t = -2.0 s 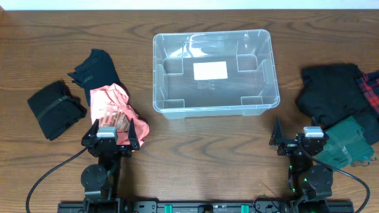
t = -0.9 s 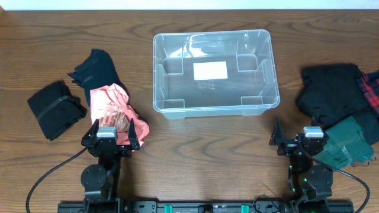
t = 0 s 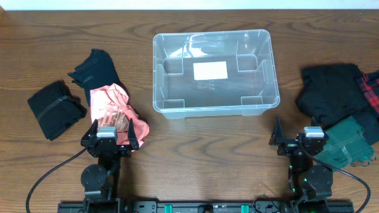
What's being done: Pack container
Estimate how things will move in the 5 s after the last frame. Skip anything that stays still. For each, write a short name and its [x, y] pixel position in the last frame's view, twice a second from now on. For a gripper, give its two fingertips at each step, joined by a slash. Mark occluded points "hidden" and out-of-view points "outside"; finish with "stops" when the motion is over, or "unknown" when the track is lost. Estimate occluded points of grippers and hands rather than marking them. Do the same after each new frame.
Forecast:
red plaid garment: [372, 92] [372, 92] [372, 92] [372, 92] hidden [372, 92] [372, 92] [372, 92] [372, 92] [360, 76] [302, 37]
robot's left gripper: [97, 120]/[129, 120] [96, 118]/[129, 118] [99, 117]/[129, 114] [102, 100]/[132, 96] [105, 93]/[135, 90] stops
robot's right gripper: [277, 118]/[311, 118] [278, 117]/[312, 119] [286, 111]/[319, 116] [301, 97]/[337, 105] [335, 93]/[374, 101] [366, 116]/outside outside outside outside outside [363, 28]/[364, 28]

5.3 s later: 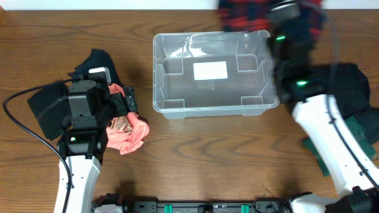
red plaid garment: [268, 13] [211, 52] [202, 69] [202, 71] stops
large black garment: [339, 99] [339, 99] [339, 99] [339, 99] [339, 99] [339, 99] [349, 96] [333, 77] [309, 54] [249, 36] [236, 46]
green taped garment: [340, 146] [340, 146] [340, 146] [340, 146] [340, 146] [340, 146] [337, 145] [331, 143] [323, 141] stops
robot's right gripper: [287, 23]/[287, 22] [222, 64]/[222, 64] [214, 76]/[226, 68] [232, 46]/[256, 37] [310, 82]/[340, 83] [308, 109]/[337, 106] [326, 98]/[336, 97] [331, 96]/[335, 96] [319, 50]/[322, 50] [257, 39]/[259, 37] [215, 62]/[216, 61]

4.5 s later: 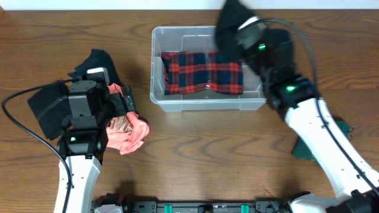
large black garment: [249, 36] [236, 46] [223, 52] [211, 58] [202, 63] [203, 64] stops
robot's right gripper: [257, 39]/[259, 37] [215, 62]/[216, 61] [196, 77]/[199, 73] [197, 62]/[204, 54] [191, 37]/[193, 36] [182, 64]/[182, 64] [184, 56]/[184, 56] [188, 39]/[188, 39] [191, 48]/[191, 48] [193, 48]/[193, 48] [226, 44]/[249, 38]

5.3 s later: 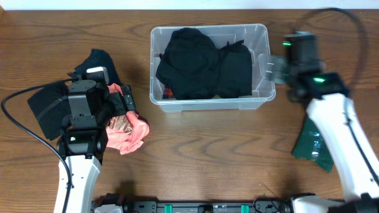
green taped garment: [321, 140] [321, 140] [320, 138] [319, 131] [299, 108] [232, 68] [199, 70] [187, 81] [190, 81] stops
robot's right gripper: [282, 67]/[313, 74] [330, 115]/[352, 140] [324, 137]/[340, 161] [329, 140]/[329, 142] [341, 75]/[342, 76] [233, 42]/[234, 40] [195, 72]/[196, 71] [189, 85]/[190, 83] [185, 75]/[199, 51] [191, 59]/[191, 59] [192, 74]/[192, 74]

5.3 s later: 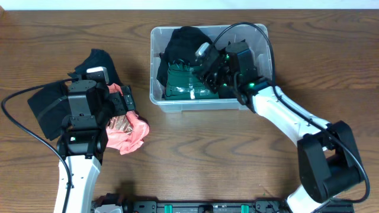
pink printed shirt: [118, 118] [118, 118] [121, 116] [130, 104] [114, 70] [174, 41] [222, 54] [250, 63] [246, 67] [243, 69] [243, 69]
robot's left gripper: [97, 92]/[128, 88] [85, 118]/[110, 103] [101, 126]/[120, 112] [120, 103]/[121, 103] [110, 75]/[111, 75] [168, 47]/[169, 47] [229, 64]/[230, 64] [242, 62]/[243, 62] [221, 57]/[243, 65] [109, 47]/[137, 41] [62, 81]/[82, 66]
robot's right gripper: [195, 70]/[203, 61] [274, 42]/[294, 40] [284, 53]/[304, 54] [285, 55]/[306, 56] [287, 55]/[309, 56] [296, 56]/[318, 58] [295, 58]/[318, 60] stops

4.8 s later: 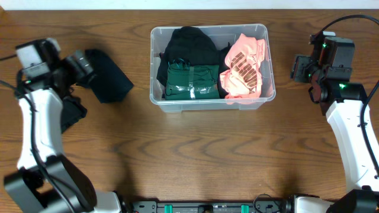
dark navy folded garment: [101, 76] [101, 76] [110, 75] [116, 72] [118, 53] [168, 49] [212, 54] [220, 60] [217, 67] stops
robot's left gripper: [62, 78]/[85, 62] [75, 83]/[94, 69] [89, 81]/[105, 70] [106, 76]/[108, 75] [90, 41]/[92, 40] [179, 47]/[180, 47] [212, 42]/[213, 42] [219, 56]/[221, 58] [164, 42]/[191, 47] [82, 46]/[114, 41] [30, 102]/[55, 83]

